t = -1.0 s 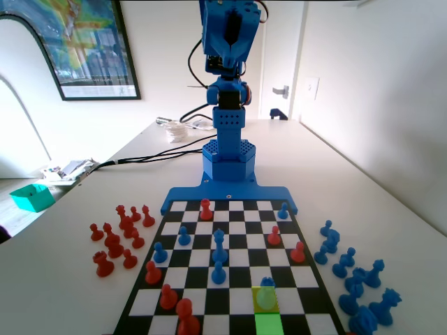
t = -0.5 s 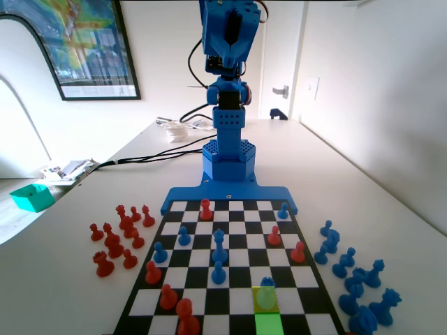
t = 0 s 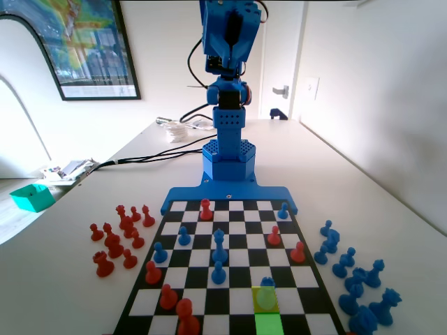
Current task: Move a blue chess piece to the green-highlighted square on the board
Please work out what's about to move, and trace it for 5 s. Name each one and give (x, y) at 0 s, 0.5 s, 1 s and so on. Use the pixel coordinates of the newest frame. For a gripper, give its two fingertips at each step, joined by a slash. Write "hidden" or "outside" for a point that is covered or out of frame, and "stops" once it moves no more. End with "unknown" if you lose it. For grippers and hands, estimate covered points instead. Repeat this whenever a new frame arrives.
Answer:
gripper: (223, 83)/(229, 84) (226, 65)/(226, 65) (230, 95)/(231, 95) (230, 174)/(233, 174) (230, 234)/(237, 235) (240, 268)/(255, 270) (255, 300)/(276, 300) (254, 316)/(275, 316) (258, 321)/(279, 320) (259, 320)/(275, 318) (257, 316)/(269, 314)

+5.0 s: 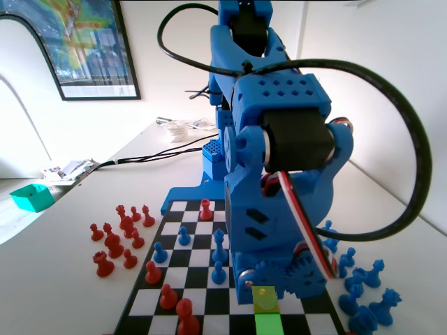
blue chess rook: (266, 294) (272, 305) hidden hidden hidden hidden (270, 322) stops
gripper: (257, 316)/(269, 314) (257, 312)/(263, 311) outside outside outside outside (276, 279)/(295, 276) (269, 148)/(278, 148) (246, 95)/(249, 95) (231, 101)/(233, 102) (226, 85)/(226, 85)

